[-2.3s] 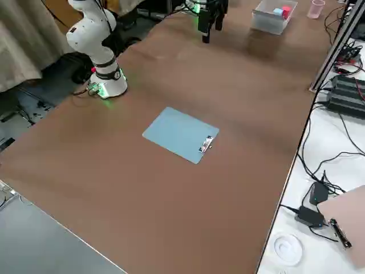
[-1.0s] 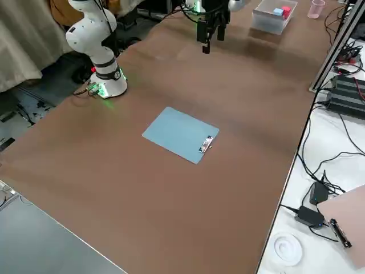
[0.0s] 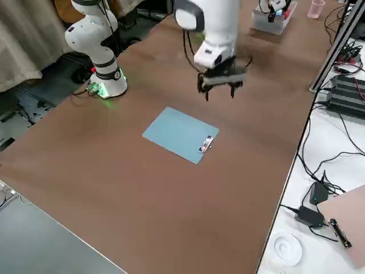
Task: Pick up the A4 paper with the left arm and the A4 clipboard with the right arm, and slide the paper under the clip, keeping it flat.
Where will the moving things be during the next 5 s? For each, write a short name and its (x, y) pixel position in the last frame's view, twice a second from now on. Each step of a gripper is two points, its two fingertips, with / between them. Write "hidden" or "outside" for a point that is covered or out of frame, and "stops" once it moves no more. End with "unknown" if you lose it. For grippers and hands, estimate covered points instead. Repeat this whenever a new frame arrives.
blue clipboard: (181, 134) (181, 134) (181, 134) (181, 134) (181, 134) (181, 134) (181, 134) (182, 135) (183, 136) (183, 137) (188, 129)
white paper sheet: (270, 20) (270, 20) (270, 20) (270, 20) (270, 20) (273, 15) (275, 9) (275, 5) stops
robot's left gripper: (272, 21)/(277, 8) (270, 22)/(273, 12) (268, 22)/(271, 14) (269, 20)/(271, 14) (270, 17)/(270, 16) (273, 8)/(273, 8) outside outside outside outside outside
robot's right gripper: (208, 99)/(231, 96) (202, 117)/(221, 120) (203, 128)/(221, 133) (201, 135)/(218, 140) (199, 138)/(216, 144) (202, 141)/(218, 147) (201, 143)/(216, 149) (203, 144)/(214, 148) (206, 145)/(212, 148) stops

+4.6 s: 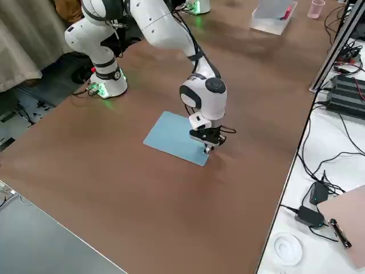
blue clipboard: (183, 138) (189, 127) (196, 117) (215, 96) (226, 74) (231, 64) (233, 61) (236, 57) (236, 58) (235, 60) (235, 61)
robot's right gripper: (207, 145)/(213, 148) (211, 143)/(213, 144) (222, 139)/(222, 139) (248, 113)/(249, 113) (259, 85)/(260, 85) (257, 69)/(258, 69) (257, 64)/(258, 64) (260, 65)/(261, 65) (259, 68)/(259, 68) (259, 69)/(259, 69) (255, 68)/(264, 68)

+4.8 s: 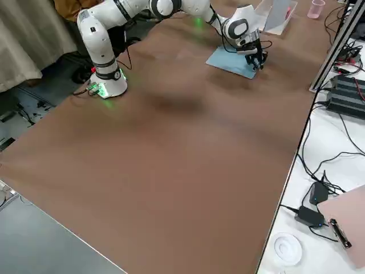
white paper sheet: (278, 11) (277, 11) (276, 11) (275, 11) (275, 11) (273, 13) (262, 28) (250, 43) (238, 50) (235, 51) (235, 50)
robot's left gripper: outside outside outside outside outside outside (261, 13)/(261, 13) (253, 22)/(253, 22) (239, 30)/(239, 30) (230, 32)/(230, 32) (228, 32)/(228, 32)
robot's right gripper: (257, 69)/(262, 68) (254, 67)/(267, 66) (253, 67)/(266, 66) (251, 64)/(266, 64) (254, 56)/(271, 55) (254, 51)/(271, 47) (227, 44)/(242, 36) (210, 44)/(219, 32) (204, 53)/(214, 40) (204, 57)/(216, 44) (204, 58)/(215, 44)

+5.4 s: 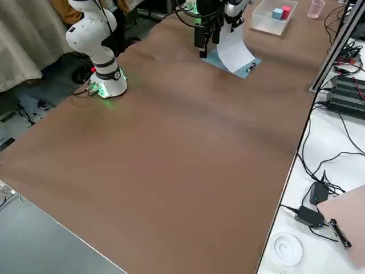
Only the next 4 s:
white paper sheet: (234, 49) (236, 52) (236, 54) (235, 55) (232, 57) stops
robot's left gripper: (232, 31)/(231, 31) (235, 32)/(235, 32) (234, 36)/(234, 36) (235, 36)/(234, 36) (239, 37)/(231, 34) (246, 26)/(234, 21) (264, 3)/outside outside outside

